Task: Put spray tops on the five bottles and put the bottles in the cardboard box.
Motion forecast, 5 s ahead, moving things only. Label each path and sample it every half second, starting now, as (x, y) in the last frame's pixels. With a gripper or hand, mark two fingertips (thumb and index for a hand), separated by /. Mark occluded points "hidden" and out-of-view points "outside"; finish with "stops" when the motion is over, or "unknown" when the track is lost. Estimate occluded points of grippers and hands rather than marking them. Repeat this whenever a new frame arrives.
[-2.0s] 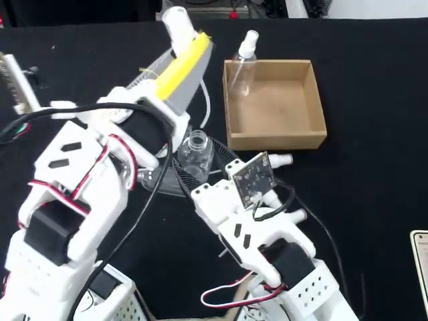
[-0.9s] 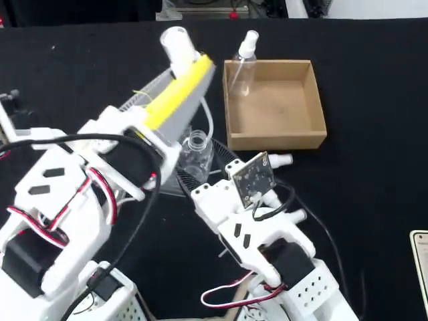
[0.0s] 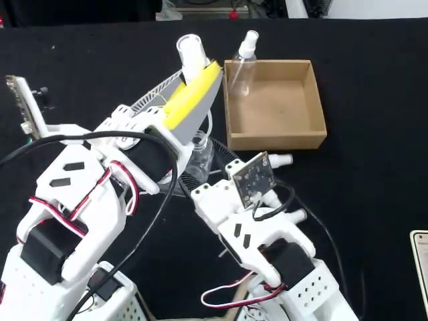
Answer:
clear plastic bottle: (197, 159) (198, 159) (204, 156) (220, 149) (235, 142) (280, 115) (302, 90) (296, 75) (306, 71) (365, 94) (389, 139)
white spray top with tube: (197, 74) (196, 94) (204, 108) (223, 113) (242, 119) (291, 94) (315, 68) (308, 53) (319, 49) (380, 73) (404, 119)
left gripper: (219, 65)/(194, 66) (216, 85)/(192, 86) (202, 105)/(182, 105) (172, 124)/(158, 124) (142, 143)/(134, 142) (127, 160)/(122, 159) (125, 167)/(119, 166) stops
right gripper: (173, 152)/(203, 136) (173, 152)/(203, 136) (180, 149)/(211, 133) (197, 140)/(231, 127) (214, 132)/(251, 121) (260, 103)/(297, 98) (284, 77)/(319, 76) (281, 62)/(312, 62) (293, 57)/(323, 59) (352, 78)/(382, 85) (377, 121)/(406, 134)

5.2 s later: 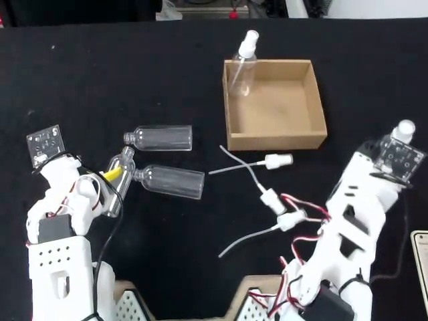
clear plastic bottle: (383, 159) (382, 177) (374, 187) (373, 188) (374, 189) (377, 192) (372, 199) stops
white spray top with tube: (397, 140) (397, 159) (388, 171) (387, 172) (389, 174) (394, 177) (385, 187) stops
right gripper: (372, 140)/(400, 155) (372, 159)/(400, 174) (365, 168)/(392, 184) (364, 169)/(391, 185) (366, 170)/(394, 189) (369, 172)/(402, 197) (370, 171)/(412, 201) (370, 171)/(415, 202) (370, 171)/(416, 199) stops

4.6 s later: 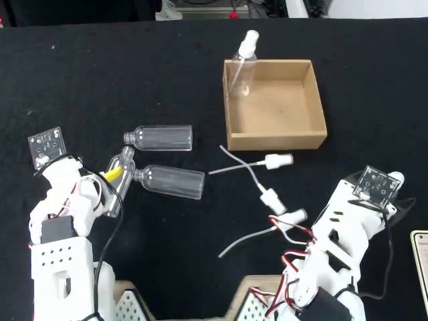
clear plastic bottle: (373, 202) (373, 202) (373, 202) (373, 202) (373, 202) (373, 202) (373, 202) (374, 202) (372, 201) (370, 199) (364, 185)
white spray top with tube: (388, 189) (388, 189) (388, 189) (388, 189) (388, 189) (388, 189) (389, 189) (389, 189) (386, 187) (383, 185) (376, 167)
right gripper: (370, 171)/(417, 199) (370, 171)/(417, 198) (370, 175)/(419, 203) (369, 180)/(420, 208) (368, 181)/(418, 207) (366, 181)/(414, 204) (367, 179)/(415, 201) (369, 176)/(416, 199) (369, 175)/(409, 196) (368, 174)/(400, 191) (359, 157)/(389, 172)

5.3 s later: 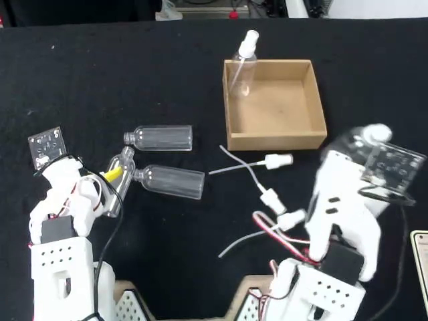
clear plastic bottle: (356, 164) (308, 104) (286, 102) (281, 111) (280, 115) (280, 113) (280, 112) (279, 112) (278, 104) (277, 108) (281, 112)
white spray top with tube: (369, 142) (318, 81) (292, 71) (294, 86) (295, 91) (295, 90) (294, 90) (293, 89) (294, 82) (292, 85) (295, 89)
right gripper: (348, 132)/(380, 146) (297, 83)/(334, 85) (288, 56)/(316, 60) (289, 57)/(315, 61) (287, 77)/(308, 84) (283, 92)/(302, 101) (280, 98)/(298, 107) (278, 97)/(297, 106) (279, 88)/(298, 98) (278, 92)/(296, 102) (280, 96)/(299, 106)
human hand: outside outside outside outside outside (321, 320)/(320, 304) (318, 320)/(316, 293) (316, 320)/(318, 294) (324, 320)/(327, 303) (326, 320)/(329, 299) (330, 320)/(334, 285)

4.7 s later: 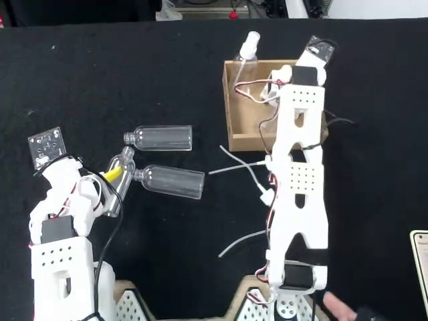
clear plastic bottle: (277, 112) (284, 111) (285, 111) (283, 112) (281, 112) (278, 110) (280, 107) (281, 114) (281, 122) (283, 134) (288, 154)
white spray top with tube: (291, 89) (297, 88) (298, 88) (299, 89) (299, 90) (302, 87) (304, 82) (303, 85) (302, 88) (301, 91) (299, 93)
clear bottle with spray top: (245, 67) (245, 67) (245, 67) (245, 67) (245, 67) (245, 71) (245, 71) (245, 73) stops
right gripper: (276, 97)/(295, 106) (282, 96)/(301, 105) (284, 96)/(302, 105) (284, 96)/(302, 106) (284, 96)/(301, 107) (284, 92)/(300, 104) (284, 88)/(302, 100) (283, 93)/(302, 105) (282, 99)/(302, 110) (281, 110)/(304, 120) (283, 130)/(307, 139)
human hand: (324, 320)/(327, 295) (334, 320)/(338, 279) (333, 320)/(335, 274) (335, 320)/(338, 284) (338, 320)/(340, 294) (348, 320)/(352, 310) (342, 320)/(344, 315) outside outside outside outside

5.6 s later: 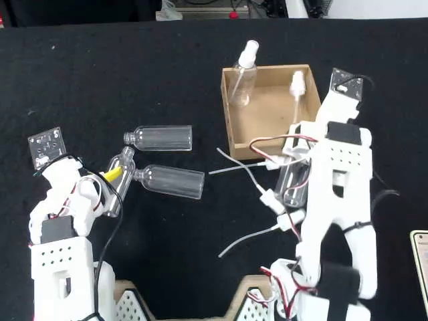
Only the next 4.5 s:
clear plastic bottle: (294, 177) (332, 170) (374, 164) (379, 165) (387, 164) (393, 165) (395, 168) (397, 175) stops
white spray top with tube: (297, 95) (293, 103) stops
right gripper: (285, 155)/(310, 160) (327, 145)/(354, 154) (372, 142)/(399, 156) (370, 143)/(402, 159) (380, 141)/(413, 156) (390, 140)/(422, 157) (394, 143)/(426, 165) (392, 152)/(427, 189) (386, 141)/(427, 191) (377, 136)/(427, 179)

